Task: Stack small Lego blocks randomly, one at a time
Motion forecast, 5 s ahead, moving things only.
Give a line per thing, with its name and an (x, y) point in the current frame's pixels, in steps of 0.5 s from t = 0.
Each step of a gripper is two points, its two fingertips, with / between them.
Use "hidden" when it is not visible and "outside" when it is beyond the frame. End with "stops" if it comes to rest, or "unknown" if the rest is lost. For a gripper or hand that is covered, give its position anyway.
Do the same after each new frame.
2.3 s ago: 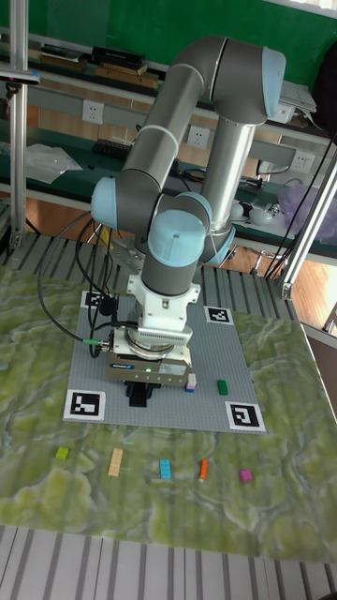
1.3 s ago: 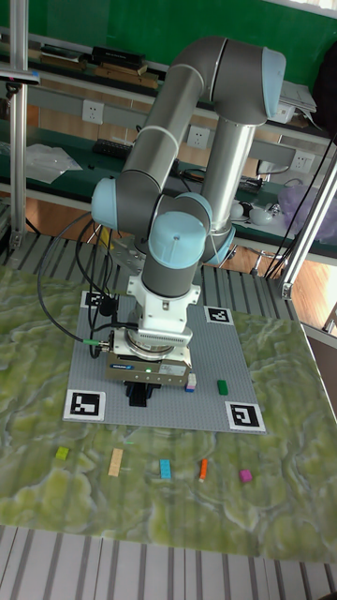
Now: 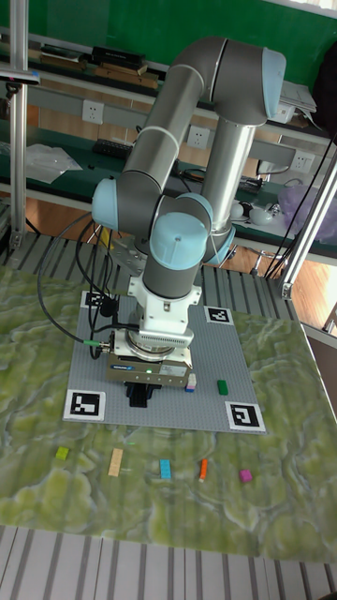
robot gripper: (129, 397)/(149, 399) (129, 397)/(149, 399) (129, 397)/(150, 399) (129, 397)/(150, 398) (129, 397)/(150, 398) (129, 397)/(149, 398) (129, 397)/(149, 399) (128, 398)/(149, 399) (128, 396)/(151, 397) (128, 394)/(153, 395) (128, 392)/(154, 393)

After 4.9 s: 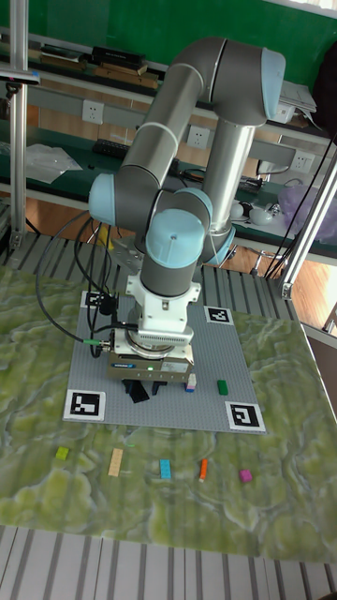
robot gripper: (128, 393)/(154, 394) (126, 388)/(152, 389) (125, 382)/(151, 383) (119, 383)/(159, 383) (117, 383)/(163, 382) (122, 381)/(161, 381) stops

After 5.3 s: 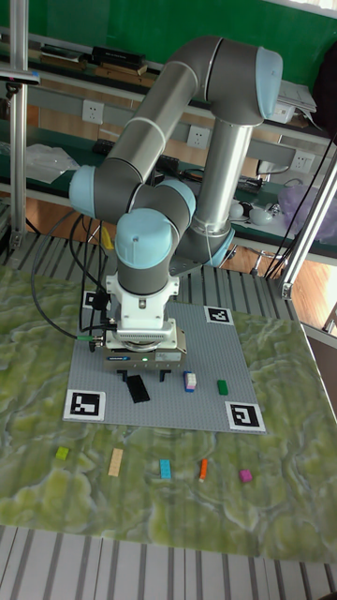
robot gripper: (125, 381)/(162, 381) (125, 381)/(162, 381) (126, 380)/(163, 381) (126, 380)/(163, 381) (126, 381)/(164, 381) (127, 381)/(164, 381) (126, 382)/(163, 382) (135, 385)/(172, 386) (143, 391)/(180, 391) (148, 395)/(185, 395) (150, 396)/(187, 397)

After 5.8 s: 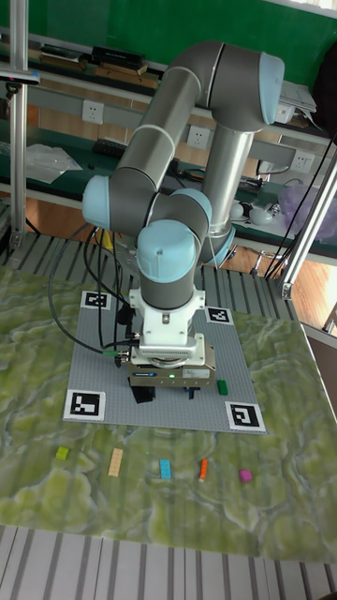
robot gripper: (153, 398)/(191, 399) (154, 399)/(192, 400) (154, 399)/(192, 400) (149, 397)/(187, 399) (145, 397)/(183, 398) (144, 397)/(182, 398) (143, 398)/(181, 399) (143, 399)/(181, 400) (143, 400)/(181, 400) (142, 398)/(180, 398) (136, 393)/(174, 393)

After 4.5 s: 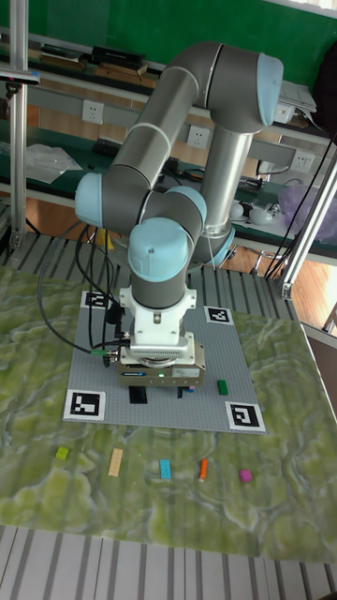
robot gripper: (142, 398)/(180, 398) (136, 393)/(174, 393) (131, 387)/(168, 387) (128, 384)/(165, 384) stops

